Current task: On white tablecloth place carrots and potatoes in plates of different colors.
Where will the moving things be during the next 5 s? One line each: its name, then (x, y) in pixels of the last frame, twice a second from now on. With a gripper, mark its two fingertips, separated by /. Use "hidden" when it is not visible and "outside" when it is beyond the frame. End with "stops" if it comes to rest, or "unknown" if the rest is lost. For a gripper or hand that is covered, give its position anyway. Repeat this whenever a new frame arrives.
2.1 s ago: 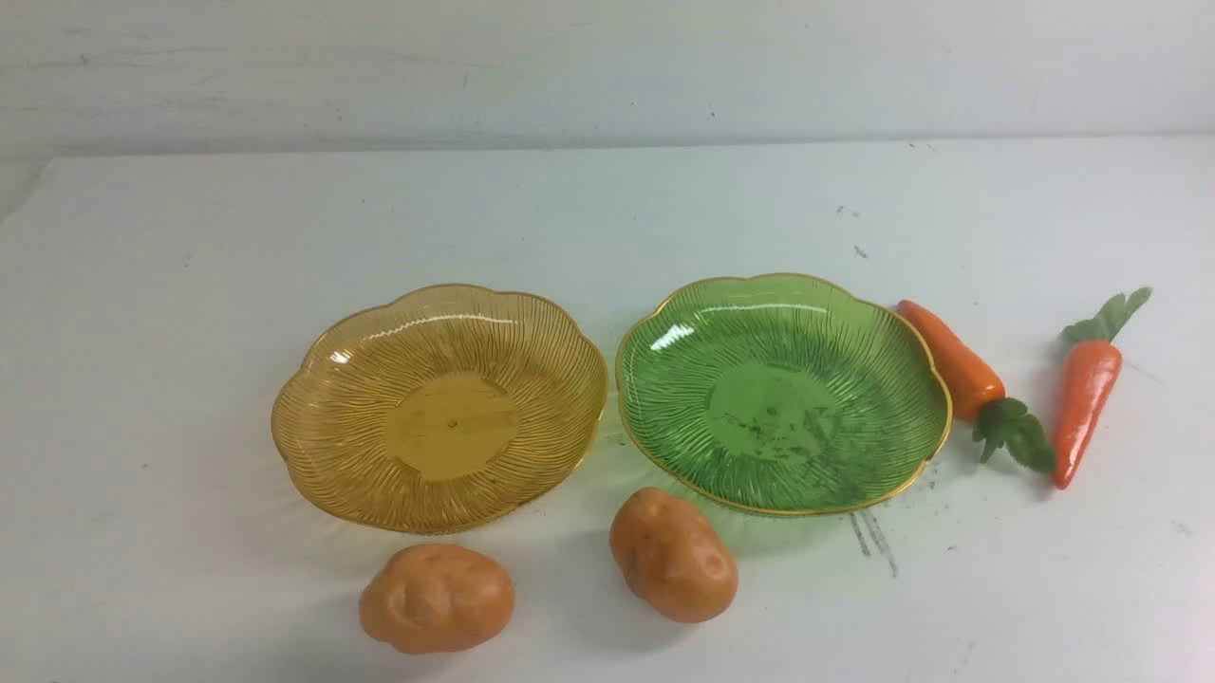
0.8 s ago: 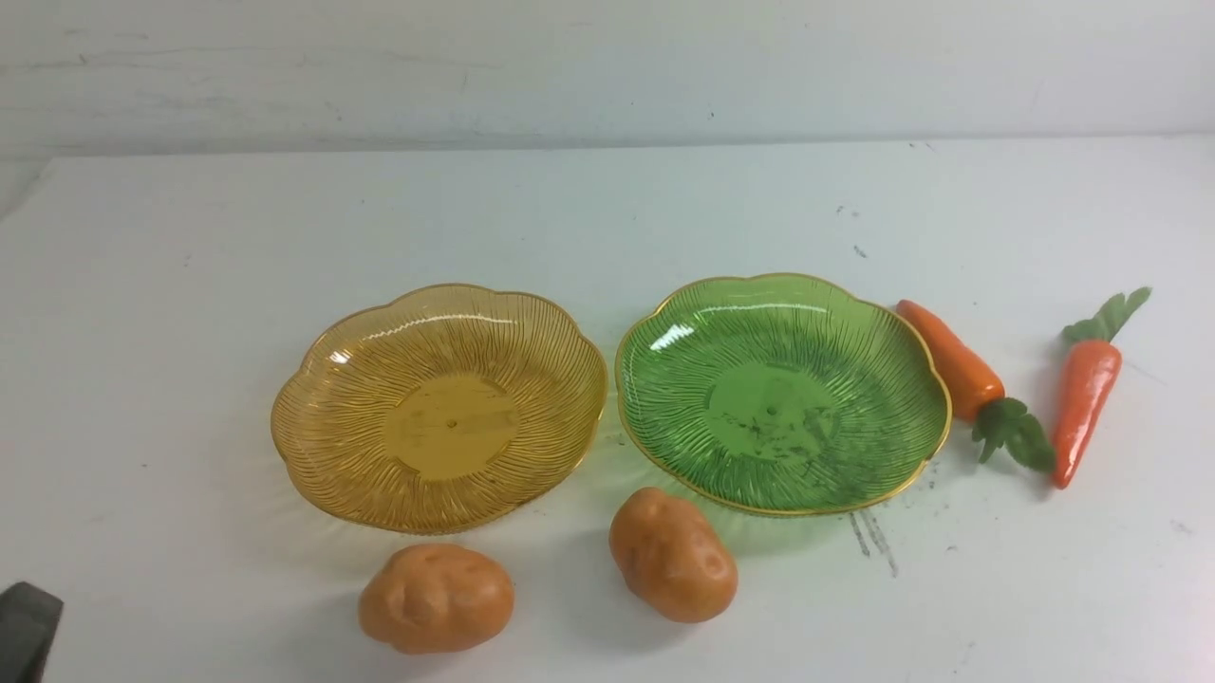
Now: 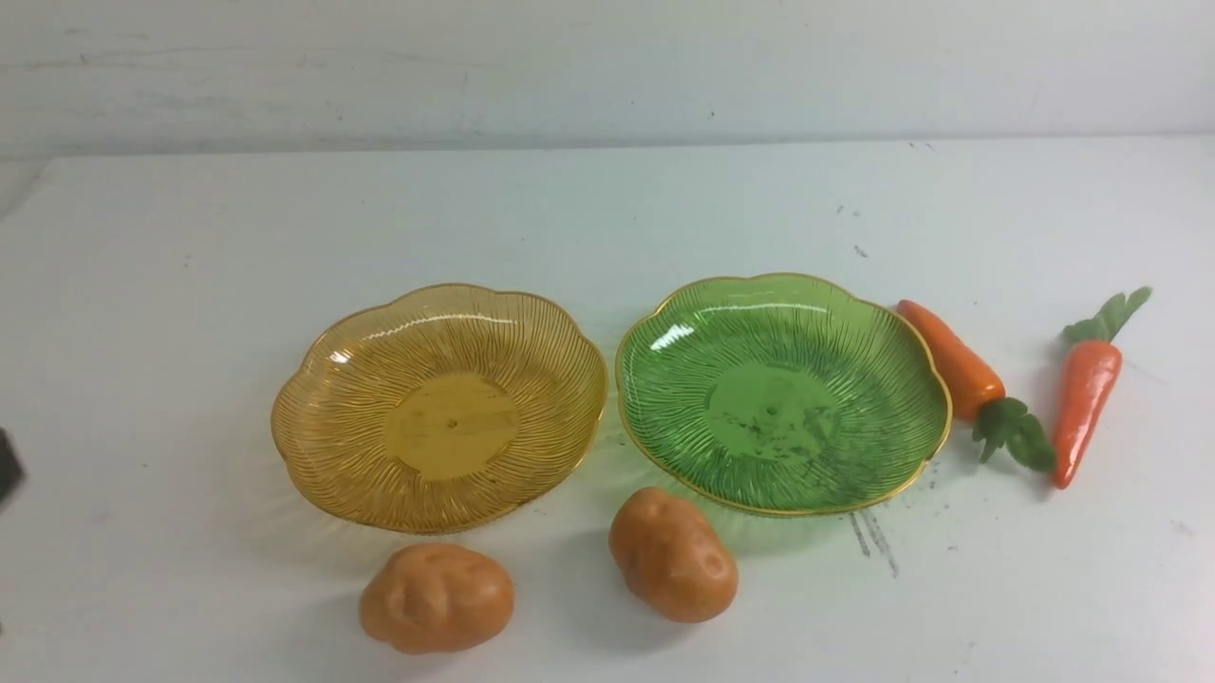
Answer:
lumpy brown potato: (437, 598) (437, 598) (437, 598) (437, 597) (429, 607) (420, 560) (431, 398) (419, 377) (407, 391) (399, 401) (402, 402)
robot's left gripper: (101, 533)/(101, 533) (262, 594)/(262, 594) (366, 526)/(367, 527) (414, 492)/(446, 570) (429, 538)/(458, 608) (416, 608)/(437, 659) (430, 410)/(473, 446) (384, 355)/(452, 373) (472, 345)/(506, 347) (676, 468)/(683, 470) (621, 500)/(727, 520)
robot's right gripper: outside outside outside (1169, 576)/(1169, 576) (1169, 546)/(1169, 546) (1169, 540)/(1169, 540) (1169, 534)/(1169, 534) (1161, 555)/(1161, 555) stops

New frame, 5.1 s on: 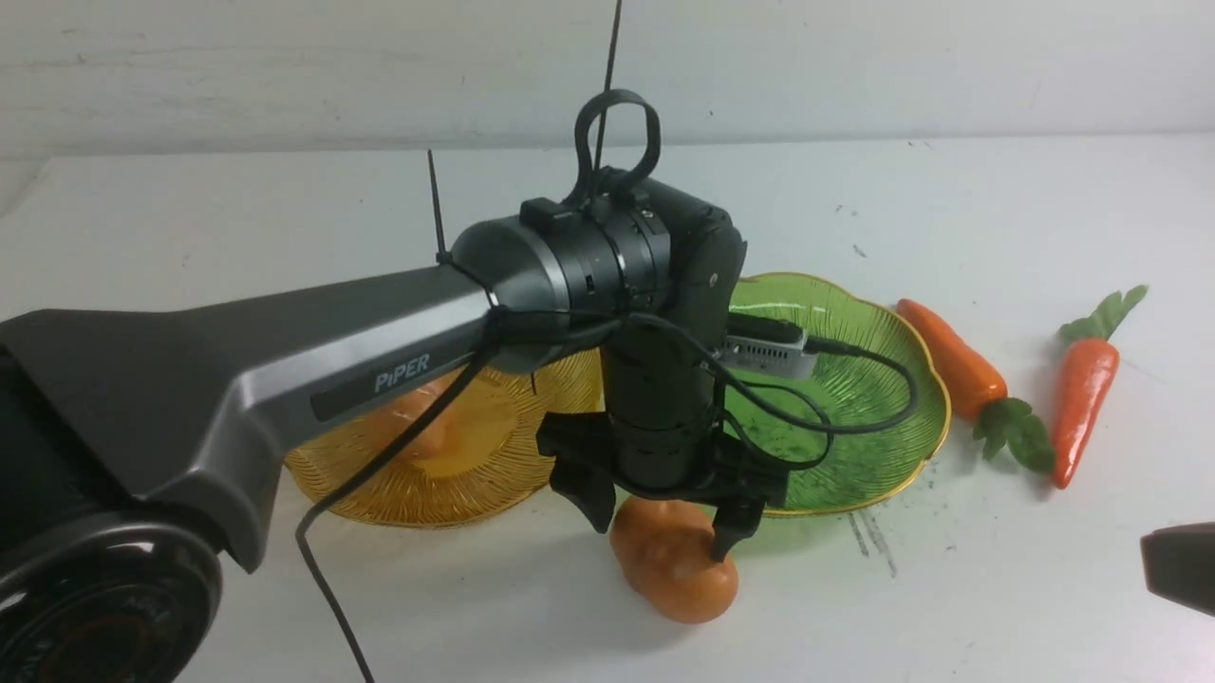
oval brown potato: (672, 554) (661, 552) (535, 349) (489, 352) (495, 354) (505, 362) (509, 389) stops
orange carrot with green leaves: (1092, 385) (1092, 385) (1092, 385) (1092, 385) (1092, 385) (1092, 385) (1093, 375) (1063, 311) (868, 287) (782, 369) (782, 397)
robot's left gripper: (626, 504)/(733, 523) (636, 505)/(700, 518) (498, 292)/(560, 309) (438, 340)/(520, 367) (430, 197)/(433, 199) (285, 12)/(285, 12) outside outside outside stops
robot's right gripper: (1156, 559)/(1156, 559) (1154, 558)/(1154, 558) (1158, 565)/(1158, 565) (1208, 531)/(1208, 531) outside (1139, 337)/(1209, 360) (1050, 382)/(1096, 391) (907, 225)/(950, 235) (746, 321)/(790, 316) (821, 228)/(880, 211) (979, 333)/(1001, 331)

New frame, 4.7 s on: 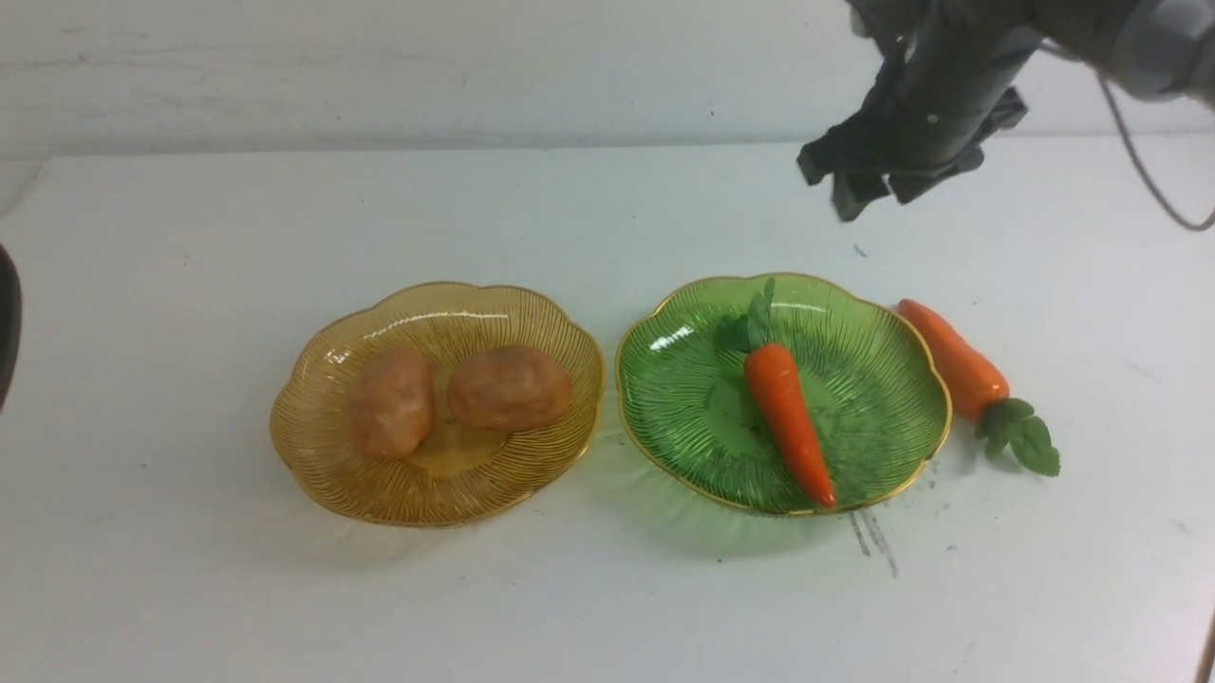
orange carrot with green leaves: (782, 397) (782, 397) (782, 397) (782, 397) (782, 397) (755, 405) (738, 410) stops
orange carrot with green leaves: (976, 387) (976, 387) (976, 387) (1021, 296) (856, 328) (836, 372) (824, 398) stops
robot's right gripper: (993, 196)/(995, 195) (956, 358)/(1000, 354) (956, 395)/(999, 391) (887, 260)/(932, 261) (822, 315)/(908, 308) outside outside outside outside outside outside

